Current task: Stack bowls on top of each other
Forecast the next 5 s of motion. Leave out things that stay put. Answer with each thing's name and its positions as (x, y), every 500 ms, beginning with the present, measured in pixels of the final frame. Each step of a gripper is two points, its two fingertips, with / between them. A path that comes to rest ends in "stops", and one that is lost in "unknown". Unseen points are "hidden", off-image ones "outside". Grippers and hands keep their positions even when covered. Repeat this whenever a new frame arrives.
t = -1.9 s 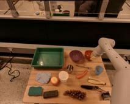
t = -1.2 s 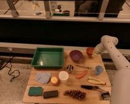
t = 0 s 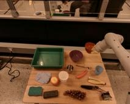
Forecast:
red bowl: (90, 48) (86, 48) (84, 48) (83, 47) (82, 48) (79, 49) (75, 51) (74, 51) stops
robot's right gripper: (92, 52)/(92, 51) (88, 53)/(88, 53) (86, 52)/(86, 51) (86, 52)/(85, 51) (85, 52)/(85, 51) (81, 54)/(81, 54) (77, 56)/(77, 55) (77, 55)/(77, 54) (78, 56)/(78, 55) stops

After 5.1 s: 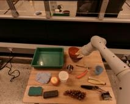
red bowl: (74, 52) (74, 53) (74, 53) (74, 53) (74, 53) (74, 53) (74, 53) (74, 53) (74, 54) (75, 55) (75, 56)
robot's right gripper: (77, 56)/(77, 56) (77, 57)/(77, 56) (78, 57)/(77, 56) (77, 57)/(77, 56) (77, 57)/(77, 56) (77, 57)/(77, 56) (77, 57)/(77, 56) (79, 60)/(76, 53) (80, 62)/(75, 51) stops

